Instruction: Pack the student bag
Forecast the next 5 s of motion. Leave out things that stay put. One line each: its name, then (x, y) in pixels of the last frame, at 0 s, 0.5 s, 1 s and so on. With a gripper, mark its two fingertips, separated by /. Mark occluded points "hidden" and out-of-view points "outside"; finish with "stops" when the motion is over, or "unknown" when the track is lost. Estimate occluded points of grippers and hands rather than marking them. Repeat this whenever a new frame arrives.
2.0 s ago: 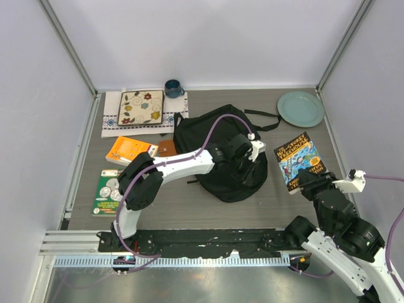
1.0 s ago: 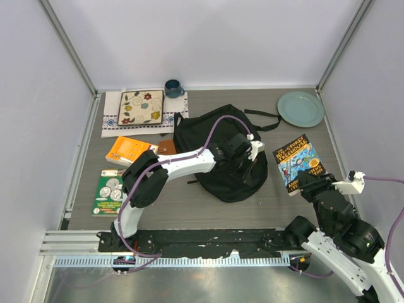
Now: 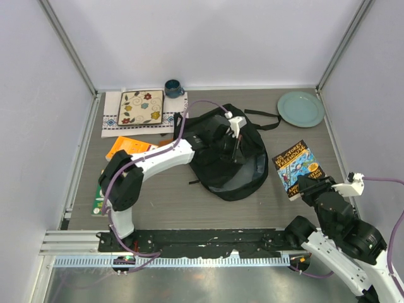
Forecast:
black and blue Treehouse book: (299, 170) (278, 166) (257, 163) (236, 159) (231, 149) (229, 148) (227, 150) (226, 145) (226, 143) hidden hidden
robot's left gripper: (245, 161)/(245, 161) (240, 142)/(240, 142) (238, 136)/(238, 136) (238, 137)/(238, 137) (238, 137)/(238, 137) (236, 138)/(236, 138) (236, 138)/(236, 138) (237, 140)/(237, 140) (237, 142)/(237, 142) (209, 144)/(228, 148) (121, 150)/(142, 140)
robot's right gripper: (299, 176)/(302, 179) (273, 178)/(276, 180) (249, 175)/(251, 178) (236, 164)/(237, 167) (227, 150)/(228, 152) (225, 148)/(230, 160) (228, 162)/(236, 172) (223, 161)/(225, 163) (244, 160)/(250, 168) (268, 154)/(277, 162) (224, 162)/(235, 165)

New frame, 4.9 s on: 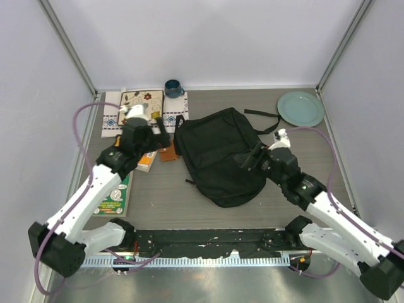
green coin book: (112, 193) (112, 193) (112, 193) (112, 192) (116, 191) (123, 190) (128, 187) (134, 189) (142, 198) (160, 180) (196, 152)
robot's left gripper: (147, 141)/(169, 136) (89, 175)/(104, 156) (89, 194)/(98, 173) (89, 195)/(98, 175) (100, 195)/(107, 175) (110, 194)/(116, 175) (116, 191)/(120, 176) (116, 190)/(120, 176) (109, 179)/(117, 160) (109, 167)/(119, 150) (134, 151)/(144, 137)
robot's right gripper: (235, 157)/(246, 162) (184, 170)/(196, 170) (161, 178)/(173, 178) (155, 180)/(167, 180) (149, 183)/(160, 183) (141, 183)/(152, 184) (141, 185)/(144, 186) (140, 185)/(141, 185) (147, 195)/(150, 195) (164, 177)/(166, 177) (205, 152)/(207, 153)

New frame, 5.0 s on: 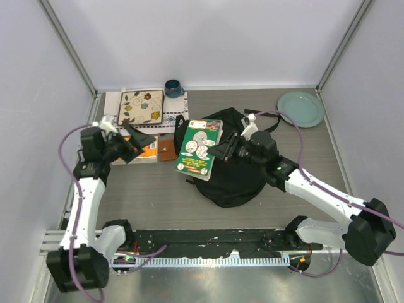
green coin book: (199, 149) (205, 152) (207, 151) (207, 154) (202, 157) (202, 157) (201, 148) (202, 138) (206, 138) (206, 136) (212, 137)
robot's left gripper: (143, 150)/(154, 138) (187, 141)/(195, 139) (193, 138)/(199, 136) (194, 140)/(200, 138) (197, 142)/(201, 140) (201, 144)/(201, 143) (200, 140)/(201, 139) (190, 127)/(192, 125) (195, 129)/(196, 127) stops
robot's right gripper: (208, 151)/(210, 152) (215, 155)/(217, 156) (217, 154)/(218, 154) (217, 155)/(219, 156) (214, 161)/(216, 161) (215, 159)/(216, 159) (228, 151)/(237, 154) (230, 162)/(234, 169) (218, 158)/(220, 166) (220, 146)/(219, 154) (218, 146)/(217, 147)

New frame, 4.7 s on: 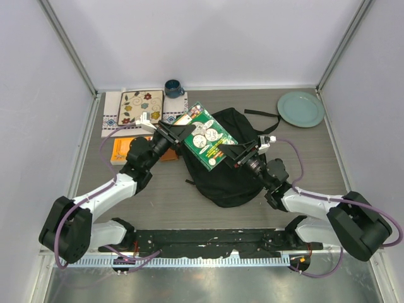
green coin book: (206, 136) (218, 139) (234, 142) (256, 147) (277, 152) (293, 158) (293, 161) (292, 163) (292, 164) (294, 166) (295, 169)
robot's left gripper: (194, 128)/(194, 125) (194, 133)/(199, 125) (176, 129)/(193, 127) (155, 138)/(174, 139) (168, 157)/(189, 157) (225, 167)/(241, 180) (241, 180)/(253, 195) (243, 184)/(251, 195) (246, 189)/(249, 193) (246, 187)/(246, 187) (235, 148)/(235, 148)
robot's right gripper: (219, 145)/(218, 151) (221, 148)/(221, 150) (251, 151)/(254, 153) (262, 159)/(266, 162) (281, 159)/(285, 162) (295, 167)/(299, 170) (296, 170)/(300, 173) (295, 171)/(299, 174) (294, 173)/(298, 176) (295, 174)/(298, 177) (303, 177)/(306, 181)

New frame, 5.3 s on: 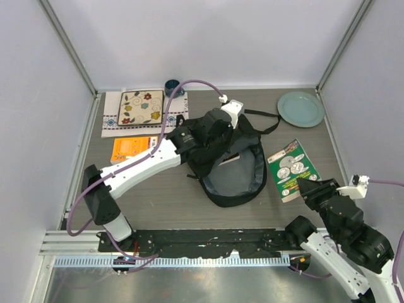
green coin book: (294, 170) (258, 170) (238, 161) (232, 153) (228, 148) (227, 147) (226, 144) hidden hidden hidden hidden
robot's left gripper: (234, 141)/(234, 141) (234, 136)/(235, 136) (241, 140)/(241, 140) (243, 142)/(243, 142) (240, 146)/(240, 146) (239, 147)/(239, 147) (240, 148)/(240, 148) (240, 152)/(240, 152) (234, 147)/(242, 152) (170, 134)/(192, 133) (116, 164)/(130, 147)
robot's right gripper: (298, 179)/(302, 182) (261, 179)/(264, 182) (240, 167)/(241, 170) (231, 153)/(233, 157) (223, 161)/(228, 172) (235, 171)/(238, 175) (227, 169)/(228, 170) (232, 165)/(234, 169) (254, 163)/(259, 170) (271, 165)/(278, 173) (253, 166)/(262, 172)

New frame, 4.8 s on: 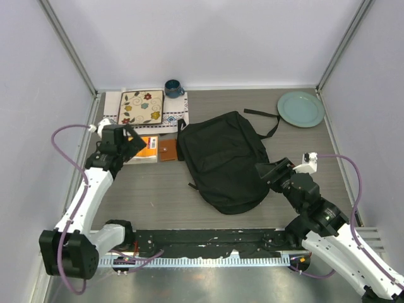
orange book: (134, 150) (134, 150) (134, 150) (137, 148) (138, 147) (138, 153) (140, 161) (144, 175) (145, 179) (145, 179) (148, 182)
robot's left gripper: (125, 156)/(143, 142) (115, 171)/(127, 153) (114, 168)/(123, 153) (117, 160)/(121, 155) (119, 157)/(119, 157) (120, 159)/(120, 159) (125, 165)/(125, 165) (142, 176)/(142, 176) (130, 157)/(142, 145) (117, 165)/(132, 153) (125, 171)/(137, 158)
robot's right gripper: (256, 165)/(265, 172) (256, 166)/(263, 172) (258, 168)/(266, 174) (258, 168)/(267, 175) (259, 168)/(267, 175) (258, 168)/(267, 175) (244, 168)/(253, 174) (236, 164)/(246, 170) (230, 165)/(240, 171) (209, 177)/(220, 179) (200, 183)/(211, 185)

